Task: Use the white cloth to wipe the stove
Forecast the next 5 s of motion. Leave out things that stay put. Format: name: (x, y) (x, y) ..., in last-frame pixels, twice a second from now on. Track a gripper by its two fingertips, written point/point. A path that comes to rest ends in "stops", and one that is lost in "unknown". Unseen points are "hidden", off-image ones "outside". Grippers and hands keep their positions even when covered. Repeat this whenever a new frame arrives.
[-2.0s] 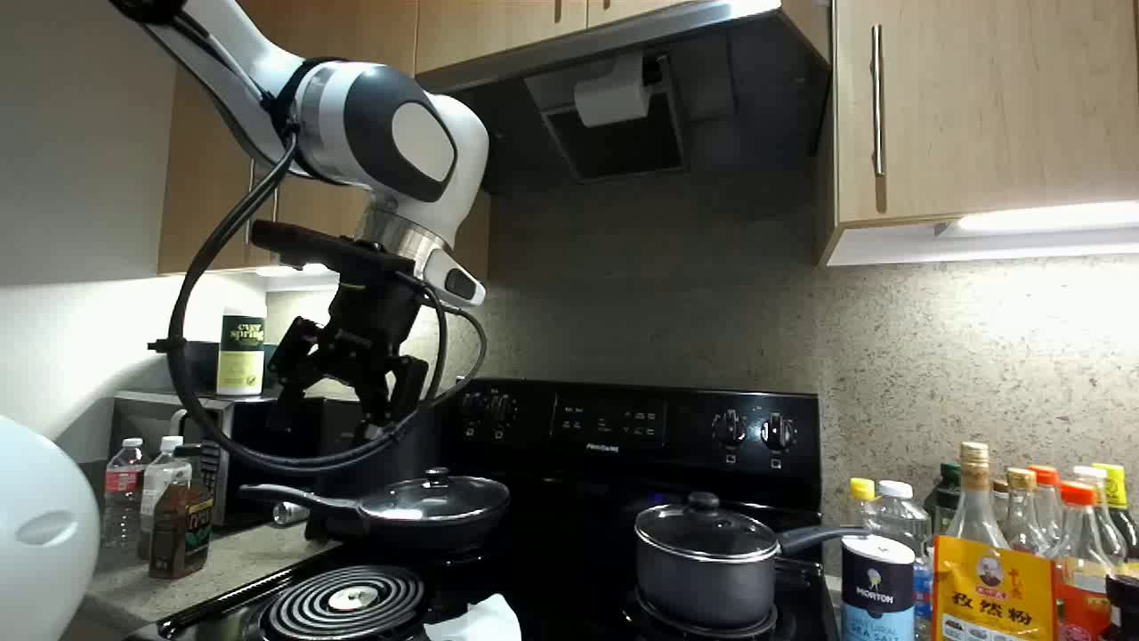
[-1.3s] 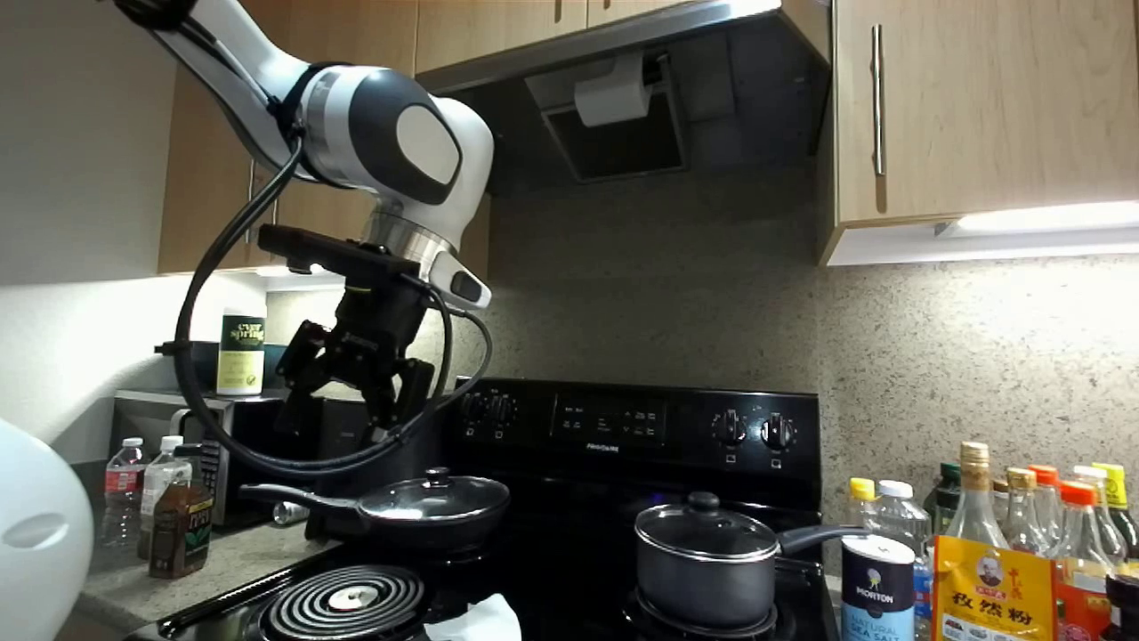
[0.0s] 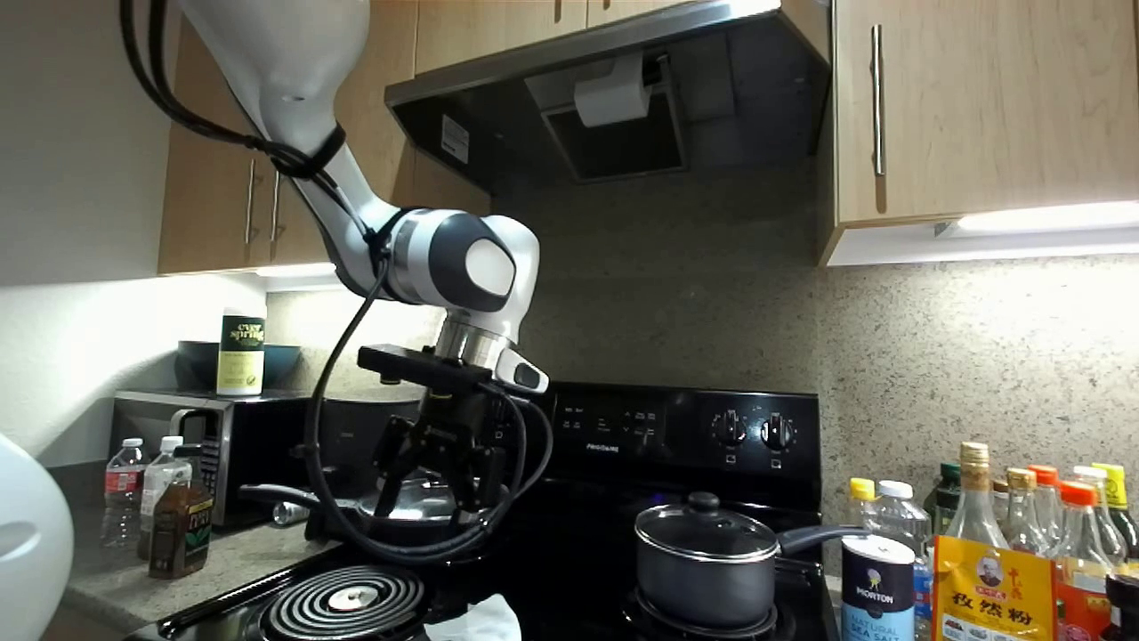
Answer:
gripper: (448, 543)/(385, 516) (496, 576)/(432, 556) (504, 590)/(440, 570) (528, 639)/(463, 615) outside/(462, 633) (532, 620)/(470, 607) (498, 634)/(465, 627) (512, 632)/(457, 620) (511, 637)/(456, 625) outside/(472, 639) outside

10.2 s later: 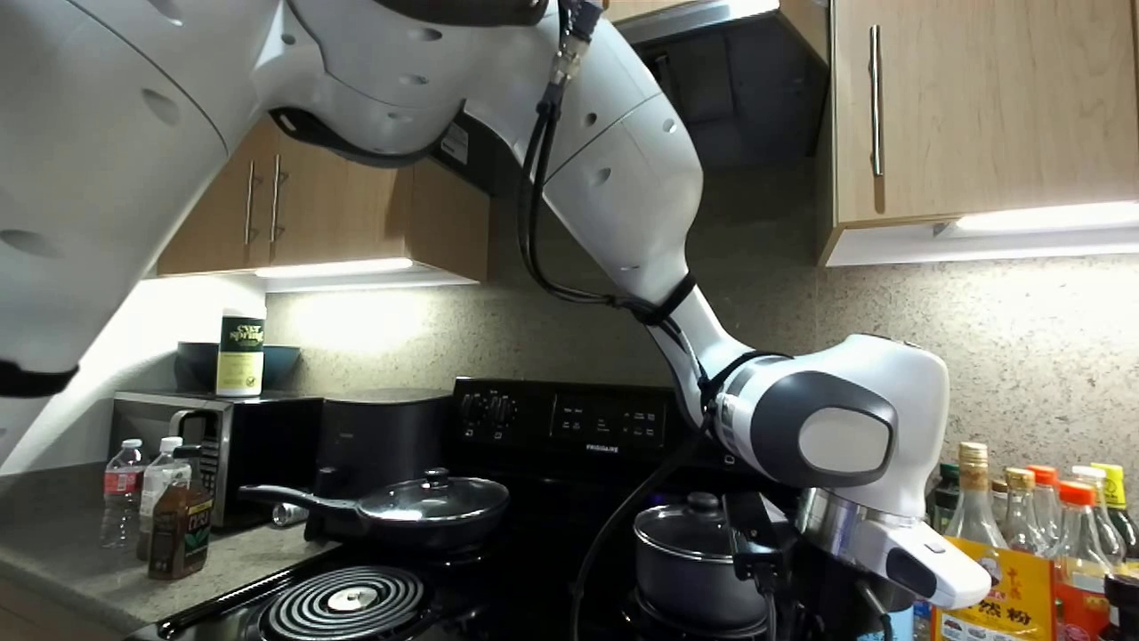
white cloth: hidden (747, 637) (725, 636) (706, 636) (665, 634) (634, 634) (607, 635) (572, 634) (553, 632) (522, 625) (490, 617)
gripper: outside outside outside outside outside outside outside outside outside (518, 630)/(518, 630) (465, 613)/(464, 612)

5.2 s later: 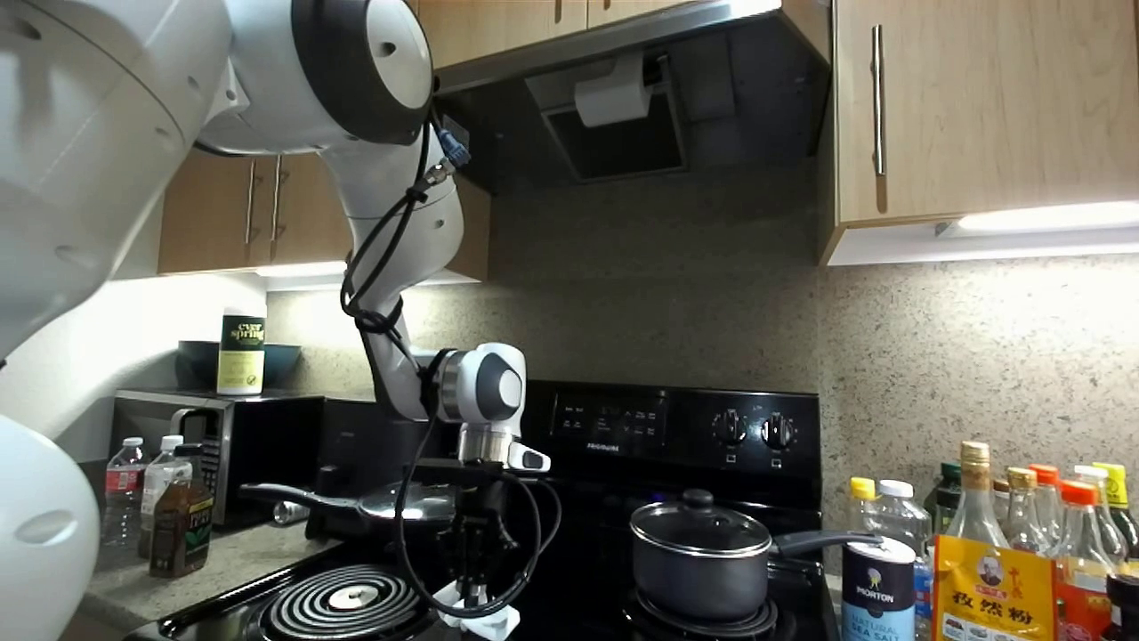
gripper: (469, 616)/(469, 616) outside outside outside outside outside outside outside outside outside outside

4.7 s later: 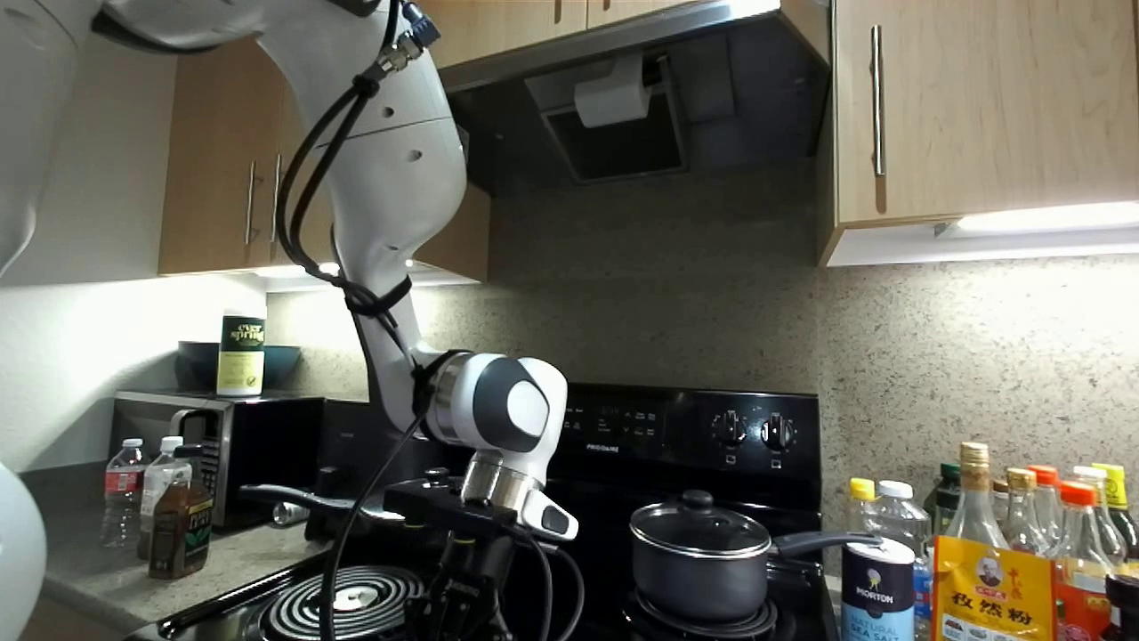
white cloth: hidden hidden hidden hidden (554, 634) (587, 632) (625, 634) (678, 634) (717, 630) (753, 626) (772, 626)

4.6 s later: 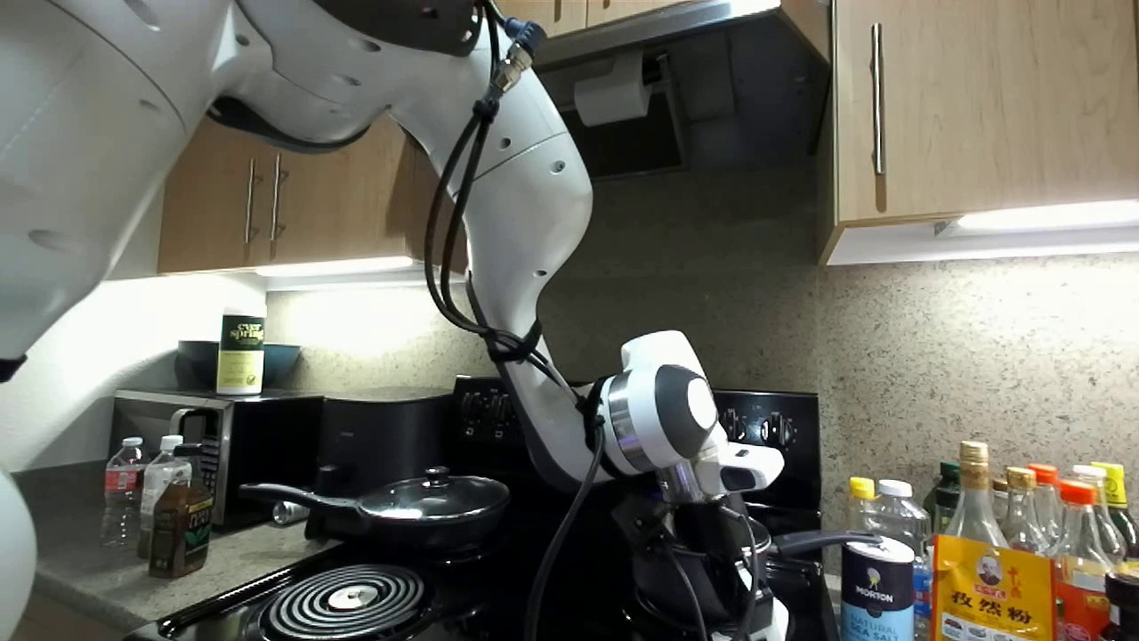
white cloth: (760, 625) (775, 626) (739, 629) (678, 629) (615, 626) (560, 623) (542, 623) (524, 623) (513, 617) (518, 589) (521, 584)
gripper: outside outside outside outside (568, 614)/(567, 614) (556, 614)/(555, 614) (508, 608)/(508, 608) (504, 619)/(503, 619) (528, 619)/(506, 611) (560, 571)/(514, 558) (576, 555)/(523, 547)

